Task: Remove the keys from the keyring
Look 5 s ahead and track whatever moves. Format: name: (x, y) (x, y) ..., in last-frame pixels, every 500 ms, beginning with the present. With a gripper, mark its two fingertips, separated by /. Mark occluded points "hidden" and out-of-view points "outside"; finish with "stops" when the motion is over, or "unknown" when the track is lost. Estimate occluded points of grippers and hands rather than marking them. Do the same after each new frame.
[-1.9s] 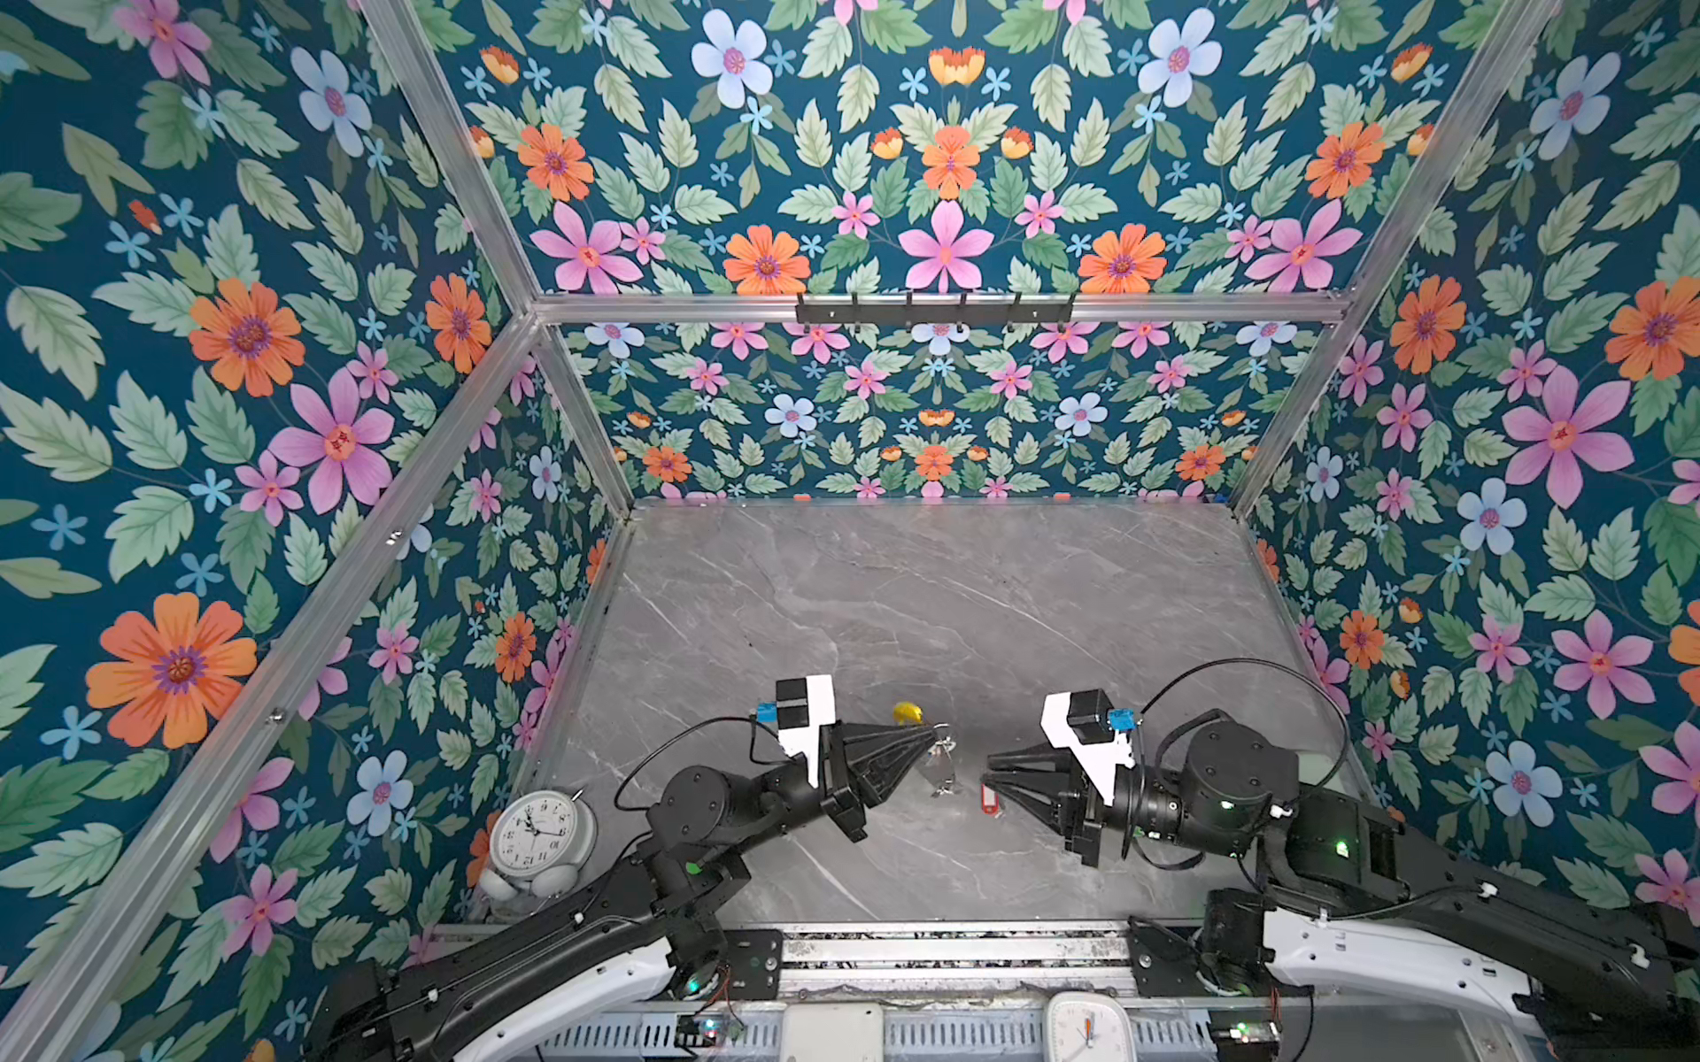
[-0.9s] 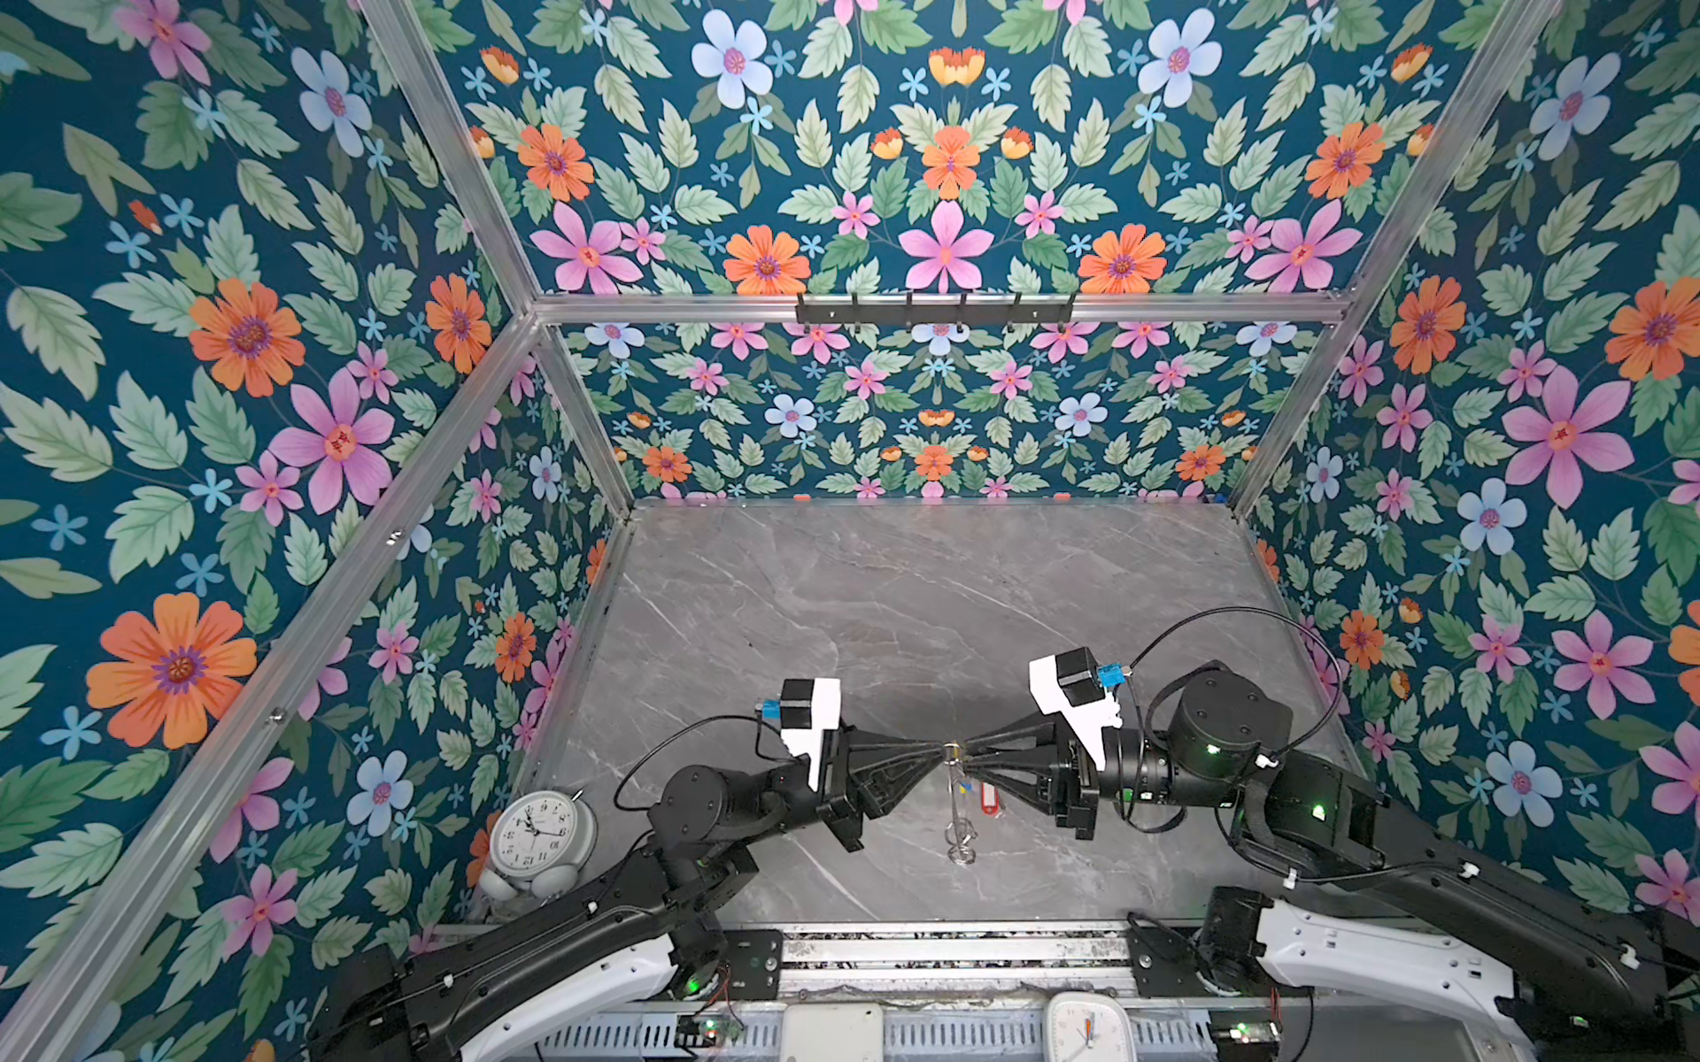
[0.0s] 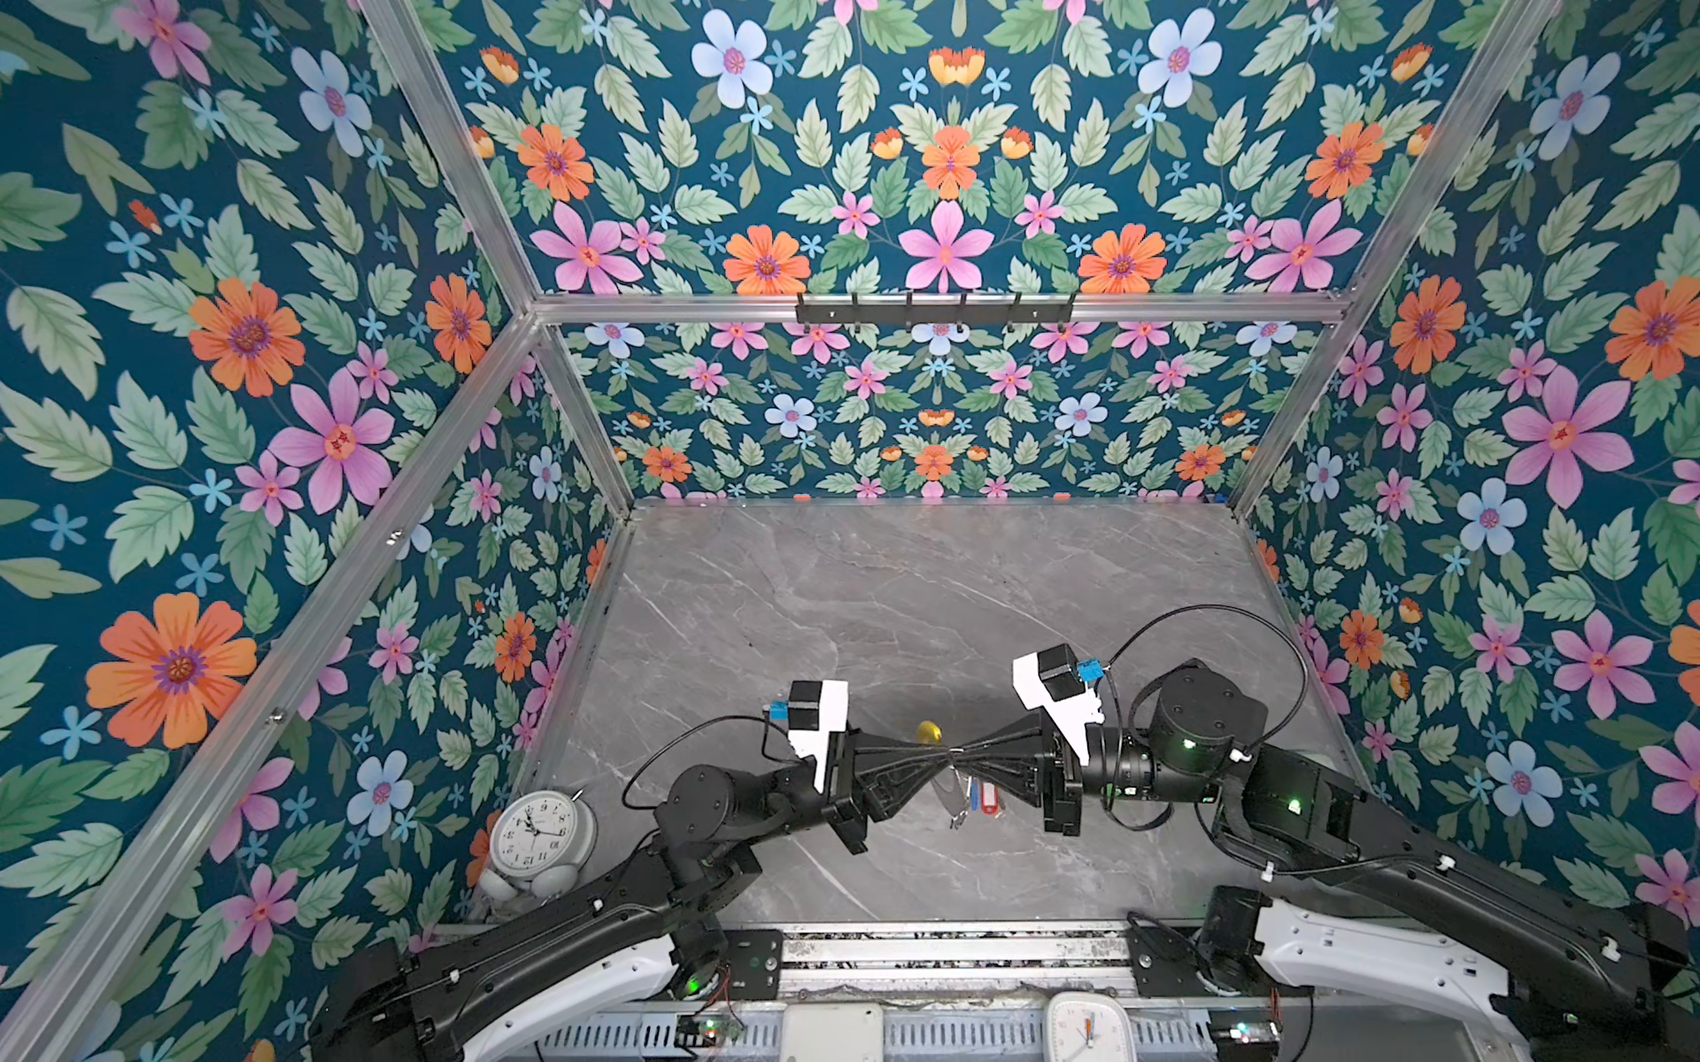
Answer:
large metal keyring: (951, 783) (969, 792) (977, 804) (981, 806) (986, 795) (967, 780) (949, 767) (936, 769) (923, 770) (937, 764) (957, 762)
yellow-capped key: (932, 735) (969, 770) (985, 789) (988, 784) (985, 751) (963, 747) (942, 742) (935, 731) (929, 720) (947, 714) (955, 726)
blue-capped key: (970, 789) (991, 787) (1001, 799) (1003, 796) (996, 789) (973, 772) (952, 757) (942, 758) (932, 759) (941, 751) (951, 746)
robot's left gripper: (947, 753)/(947, 753) (952, 733)/(956, 753) (977, 750)/(983, 772) (985, 767)/(986, 773) (982, 766)/(982, 766) (945, 730)/(945, 730) stops
robot's right gripper: (955, 759)/(955, 756) (983, 737)/(984, 736) (988, 768)/(988, 767) (988, 770)/(988, 769) (984, 770)/(984, 762) (981, 764)/(989, 731) (957, 754)/(966, 720) (954, 746)/(954, 745) (942, 755)/(942, 753) (935, 762)/(936, 755) (972, 756)/(978, 722)

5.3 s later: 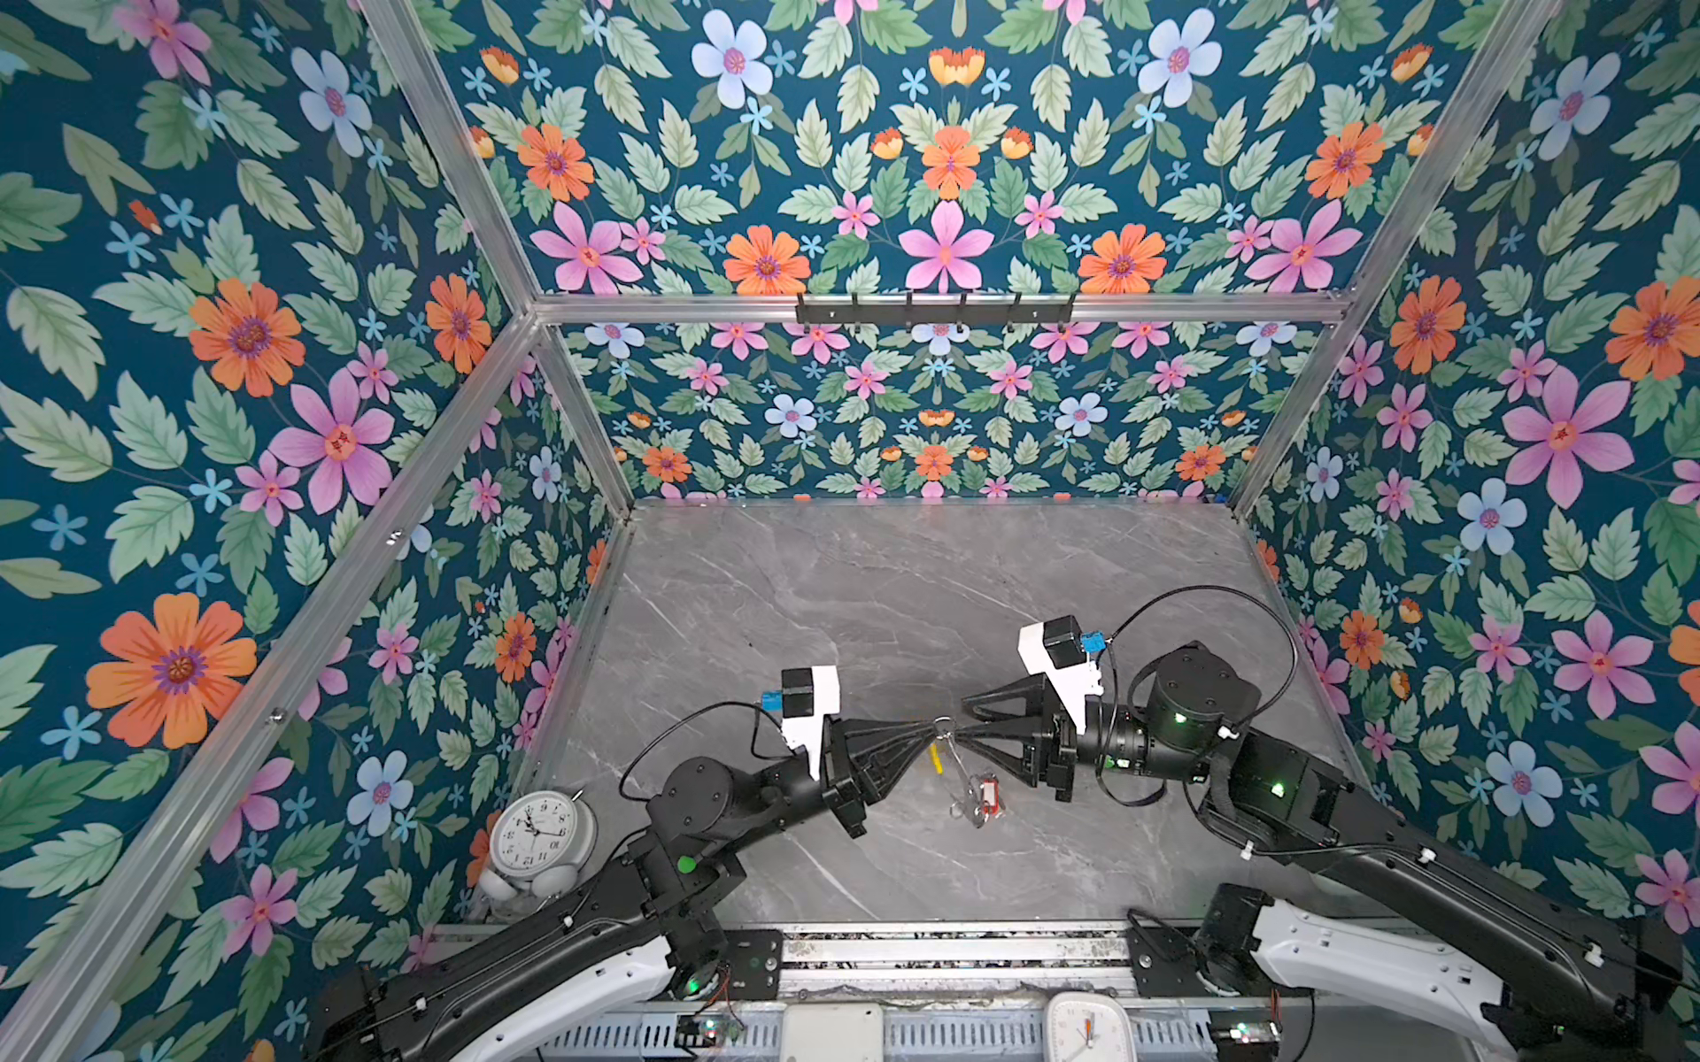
large metal keyring: (964, 767) (935, 767) (949, 764) (964, 760) (972, 784) (983, 774) (976, 769) (951, 756) (953, 752) (947, 752) (930, 764)
yellow-capped key: (938, 754) (940, 743) (955, 728) (969, 712) (974, 761) (978, 729) (965, 724) (948, 710) stops
blue-capped key: (951, 751) (948, 751) (959, 757) (970, 763) (978, 773) (981, 773) (976, 765) (951, 746) (953, 744) (945, 744) (933, 755)
robot's left gripper: (934, 727)/(934, 727) (933, 725)/(933, 725) (935, 724)/(935, 724) (943, 714)/(954, 741) (965, 731)/(974, 752) (976, 742)/(980, 750) (973, 746)/(973, 746) (944, 725)/(944, 725) stops
robot's right gripper: (956, 734)/(961, 708) (949, 729)/(950, 723) (947, 727)/(947, 726) (969, 726)/(970, 724) (981, 747)/(981, 745) (981, 748)/(982, 747) (977, 747)/(979, 737) (978, 749)/(985, 717) (957, 744)/(963, 721) (954, 739)/(954, 736) (941, 753)/(941, 750)

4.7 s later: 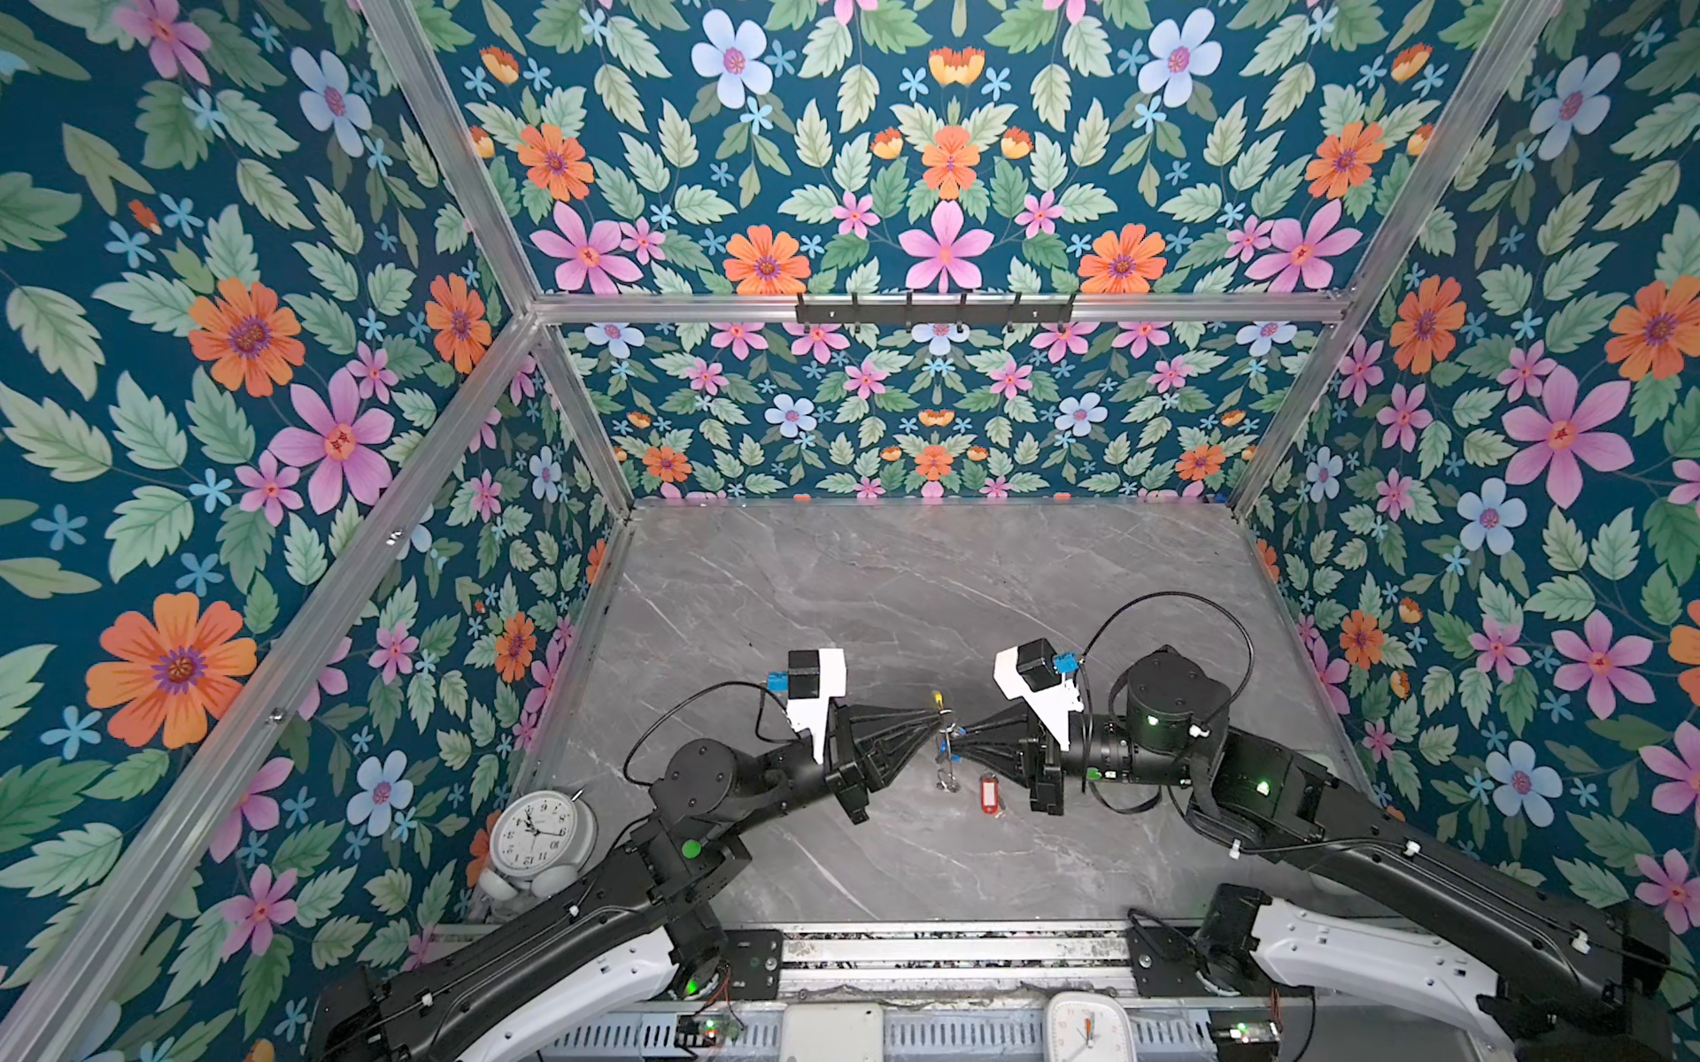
large metal keyring: (946, 751) (919, 773) (932, 759) (942, 750) (943, 759) (955, 769) (965, 779) (974, 788) (979, 791) (954, 774) (946, 766)
yellow-capped key: (938, 701) (935, 722) (926, 709) (925, 700) (946, 717) (941, 750) (957, 756) (974, 762) (973, 756) (950, 725) (946, 715)
blue-capped key: (943, 743) (927, 762) (940, 750) (951, 742) (951, 749) (954, 753) (966, 764) (979, 775) (980, 777) (957, 758) (947, 749)
robot's left gripper: (940, 715)/(940, 715) (945, 720)/(945, 720) (941, 721)/(941, 721) (942, 721)/(942, 721) (940, 723)/(940, 723) (938, 723)/(938, 723) (942, 708)/(949, 729) (966, 738)/(973, 753) (973, 753)/(974, 753) (948, 740)/(948, 740) (944, 726)/(944, 726)
robot's right gripper: (950, 744)/(951, 742) (934, 758)/(935, 756) (949, 775)/(951, 751) (978, 734)/(983, 706) (951, 730)/(952, 715) (949, 727)/(949, 726) (970, 730)/(970, 729) (978, 747)/(978, 746) (978, 749)/(978, 748) (986, 754)/(989, 721) (950, 756)/(953, 730)

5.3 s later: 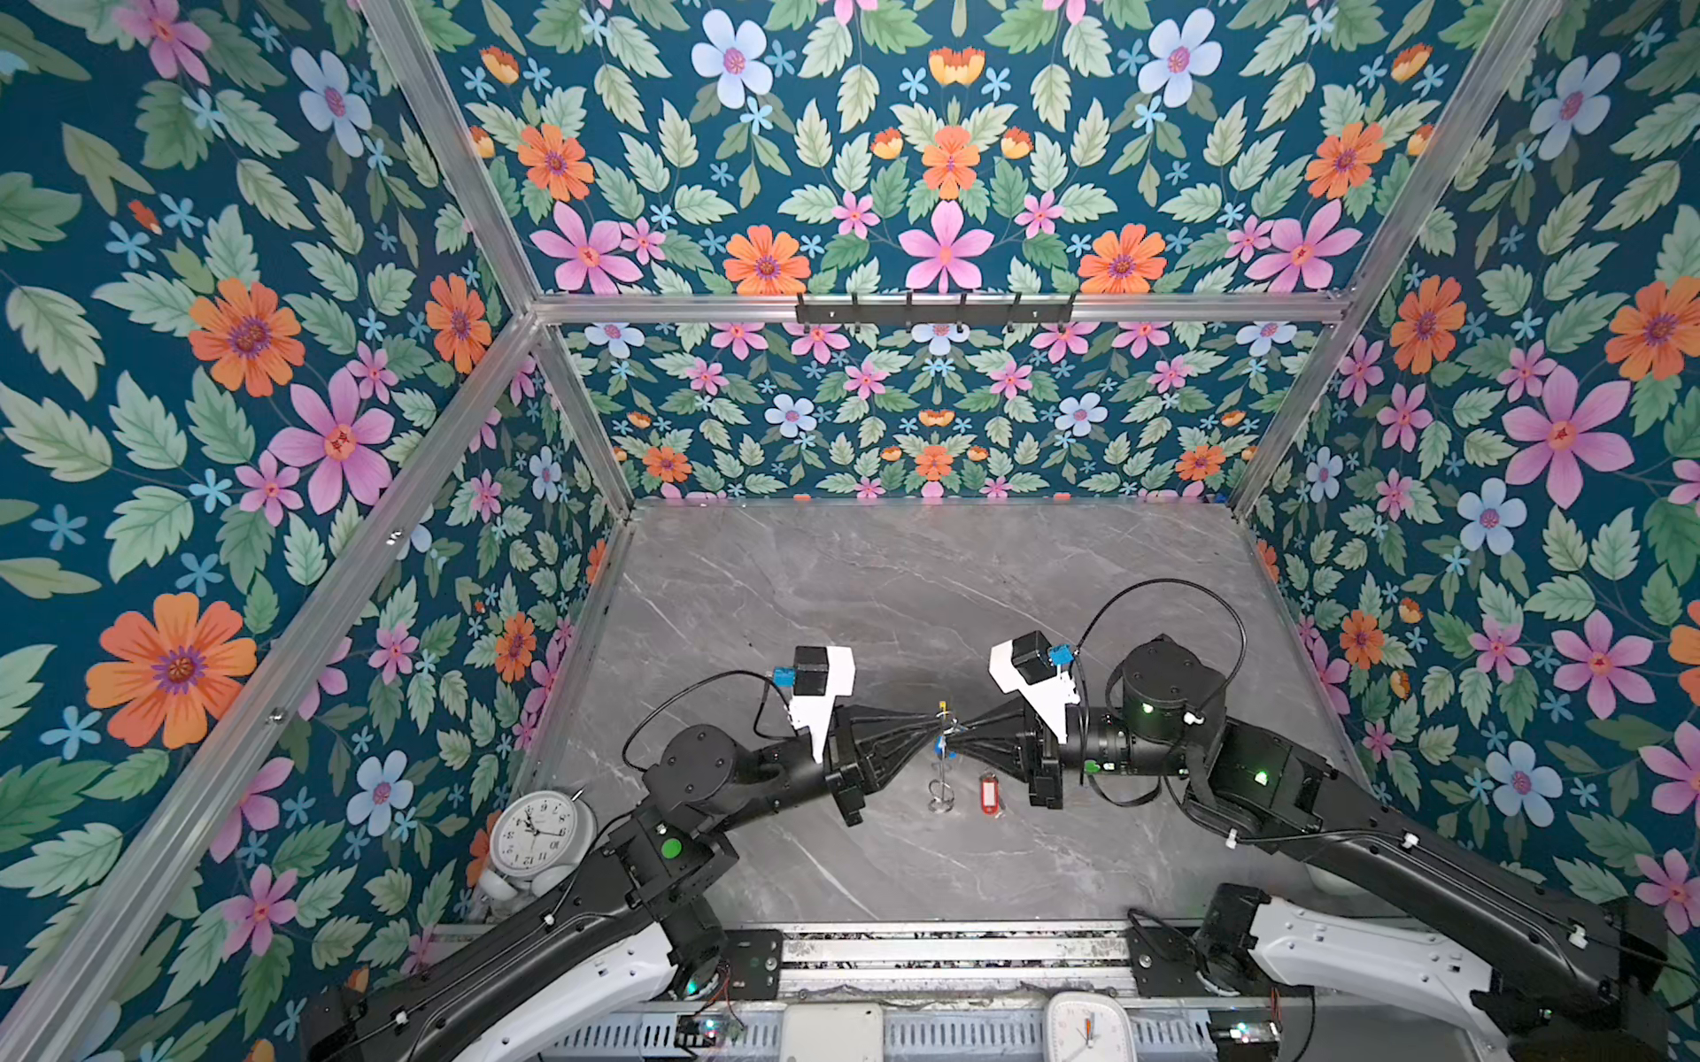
yellow-capped key: (943, 709) (928, 709) (941, 714) (949, 716) (932, 707) (922, 704) (931, 709) (935, 712) (955, 716) (958, 739) (958, 754)
blue-capped key: (940, 743) (930, 755) (935, 758) (941, 756) (943, 748) (935, 743) (937, 742) (946, 746) (963, 755) stops
robot's right gripper: (948, 740)/(948, 738) (935, 753)/(935, 751) (924, 758)/(924, 756) (948, 780)/(950, 750) (959, 725)/(966, 695) (944, 729)/(945, 716) (943, 729)/(944, 722) (945, 728)/(945, 727) (967, 742)/(967, 741) stops

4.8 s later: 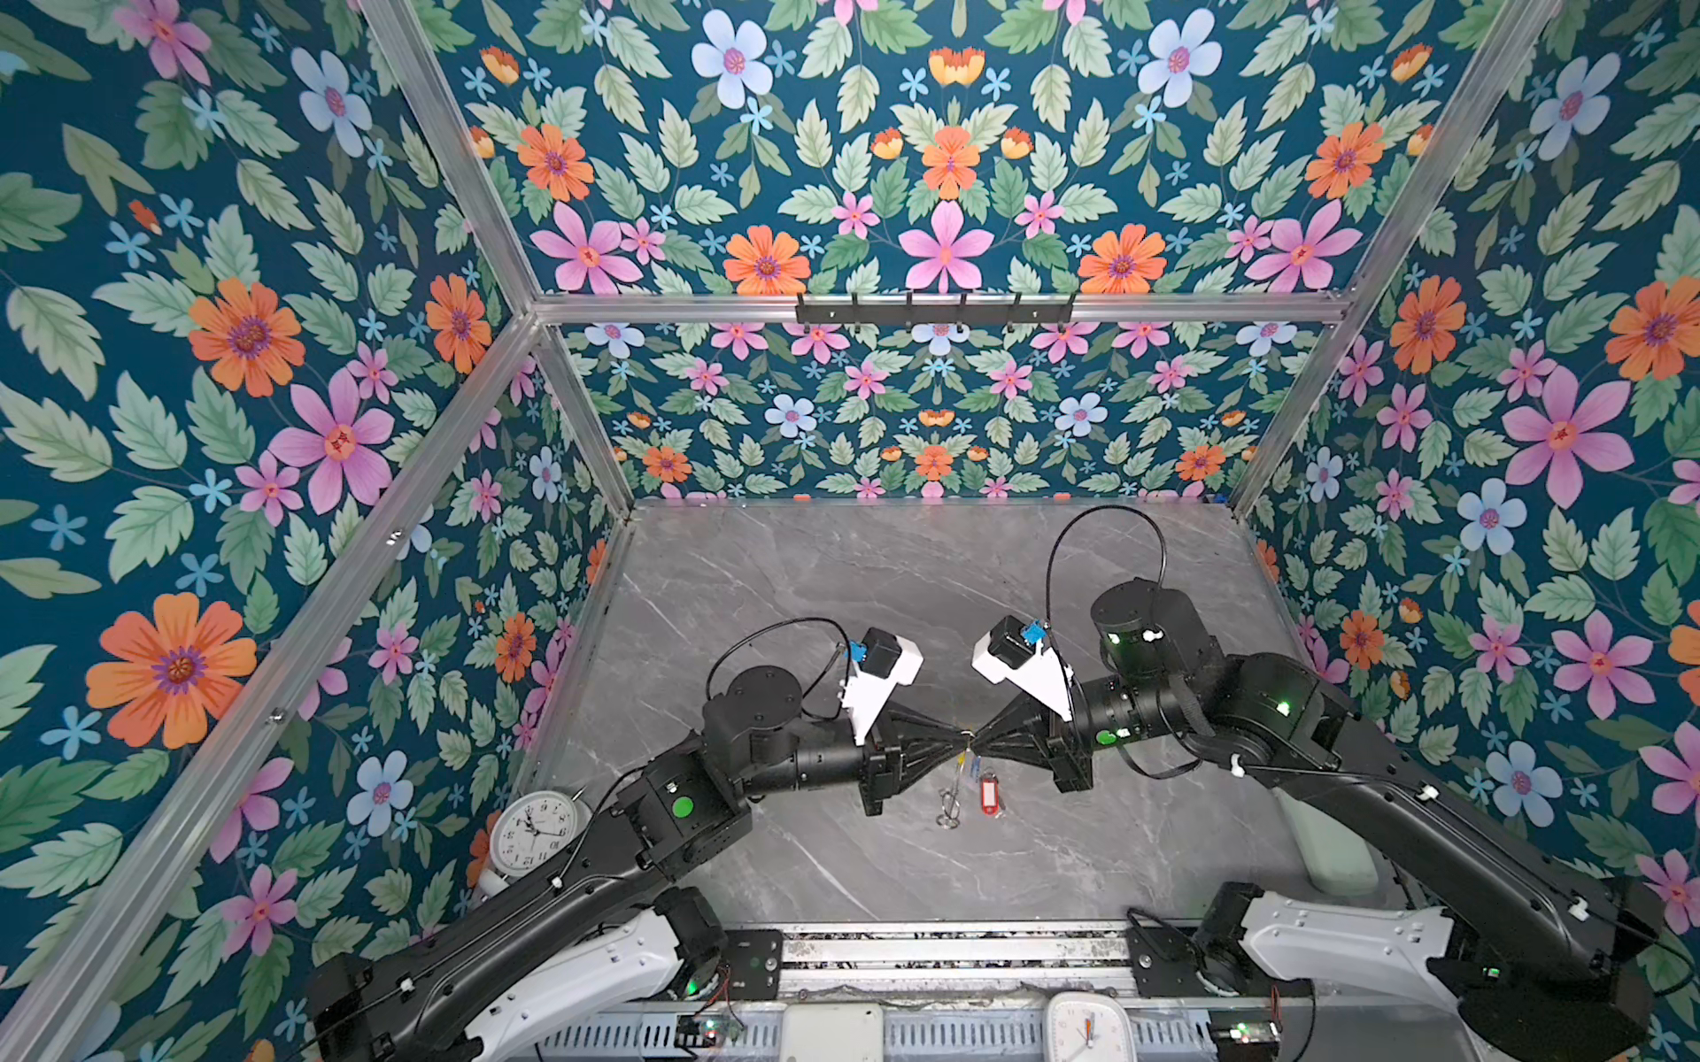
large metal keyring: (954, 778) (949, 773) (946, 745) (934, 736) (930, 735) (921, 740) (923, 742) (928, 743) (930, 744) (923, 750) (947, 764)
yellow-capped key: (962, 757) (952, 750) (933, 698) (939, 686) (923, 685) (925, 691) (929, 694) (933, 695) (935, 697) (939, 702) (951, 726)
blue-capped key: (970, 762) (962, 750) (950, 719) (944, 714) (934, 716) (926, 721) (928, 724) (934, 726) (938, 729) (939, 739) (959, 750)
robot's left gripper: (965, 739)/(968, 744) (959, 738)/(959, 738) (938, 706)/(938, 706) (937, 701)/(937, 701) (926, 701)/(926, 701) (918, 696)/(918, 696) (918, 690)/(918, 690) (916, 695)/(916, 695) (929, 705)/(929, 705) (929, 709)/(930, 709) (924, 698)/(934, 724)
robot's right gripper: (974, 747)/(974, 746) (971, 749)/(976, 723) (961, 731)/(971, 700) (941, 717)/(950, 693) (942, 712)/(943, 710) (937, 725)/(937, 723) (924, 726)/(925, 724) (961, 736)/(971, 704) (941, 727)/(943, 703) (940, 719)/(940, 718) (956, 728)/(957, 727)

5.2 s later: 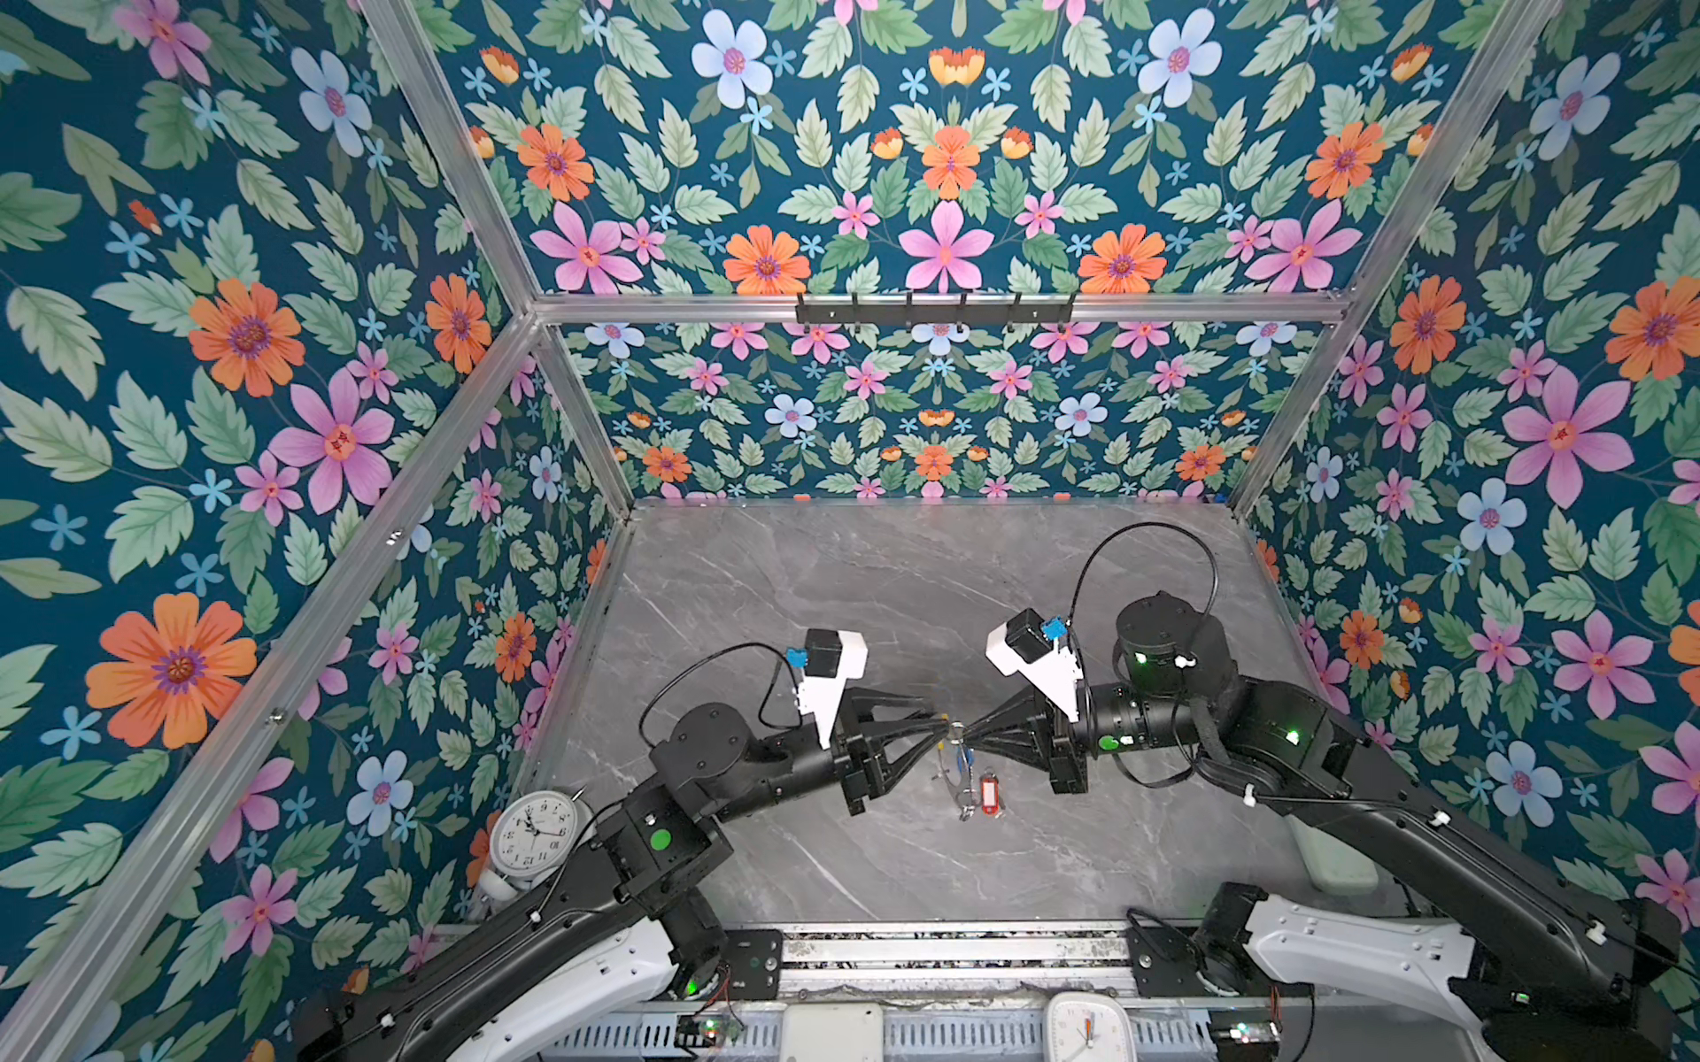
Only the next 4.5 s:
large metal keyring: (956, 770) (960, 772) (963, 771) (958, 768) (938, 757) (936, 746) (930, 741) (916, 738) (910, 734) (929, 748)
yellow-capped key: (956, 735) (963, 734) (964, 735) (958, 734) (939, 712) (933, 701) (925, 697) stops
blue-capped key: (967, 754) (970, 761) (970, 761) (962, 754) (941, 732) (934, 725) (924, 731) (915, 736) (912, 736) (923, 727)
robot's left gripper: (939, 706)/(948, 725) (957, 728)/(965, 742) (967, 740)/(969, 743) (961, 735)/(961, 735) (934, 711)/(934, 711) (934, 707)/(934, 707) (920, 698)/(920, 699) stops
robot's right gripper: (966, 739)/(966, 737) (975, 748)/(976, 747) (974, 748)/(974, 747) (969, 746)/(974, 725) (955, 741)/(964, 711) (938, 722)/(943, 707) (931, 723)/(932, 721) (916, 736)/(916, 734) (916, 742)/(920, 731) (964, 722)/(972, 692)

